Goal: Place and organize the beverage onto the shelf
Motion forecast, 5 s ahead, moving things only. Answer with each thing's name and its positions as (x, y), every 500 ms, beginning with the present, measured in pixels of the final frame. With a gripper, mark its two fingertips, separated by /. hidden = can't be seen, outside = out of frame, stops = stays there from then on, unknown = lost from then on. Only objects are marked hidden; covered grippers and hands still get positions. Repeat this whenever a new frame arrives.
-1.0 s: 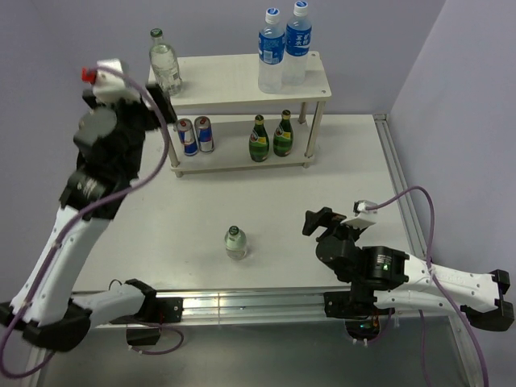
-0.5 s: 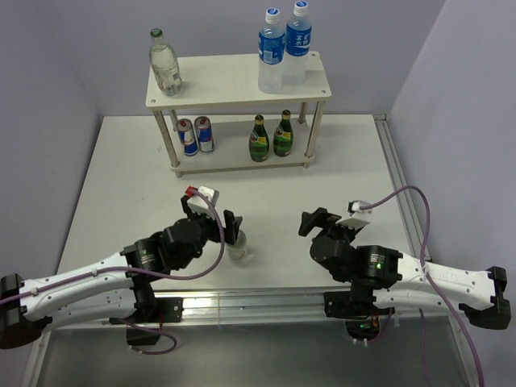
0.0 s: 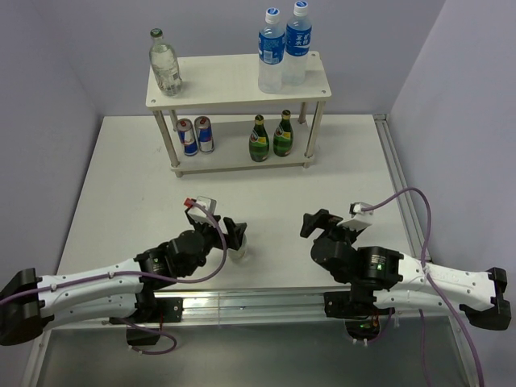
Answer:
clear glass bottle with green cap: (237, 244) (237, 244) (239, 244) (239, 244) hidden (215, 112) (201, 74) (199, 62) (192, 59) stops
robot's left gripper: (221, 216)/(246, 223) (224, 219)/(248, 225) (227, 222)/(245, 227) (233, 221)/(242, 222) (233, 201)/(242, 204) (208, 98)/(219, 98) (192, 45)/(203, 44) (191, 33)/(202, 33) (181, 29)/(193, 29) (174, 30)/(204, 28) (182, 38)/(212, 37)

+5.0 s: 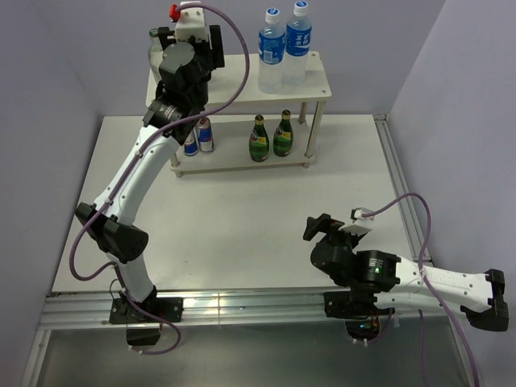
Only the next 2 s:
robot's left gripper: (182, 38)/(213, 37) (179, 86)/(215, 85) (133, 131)/(172, 128) (121, 134)/(160, 131) (132, 145)/(170, 142)
robot's right gripper: (310, 218)/(336, 226) (307, 219)/(334, 225) (330, 151)/(360, 155) (340, 147)/(370, 148) (326, 154)/(358, 154)

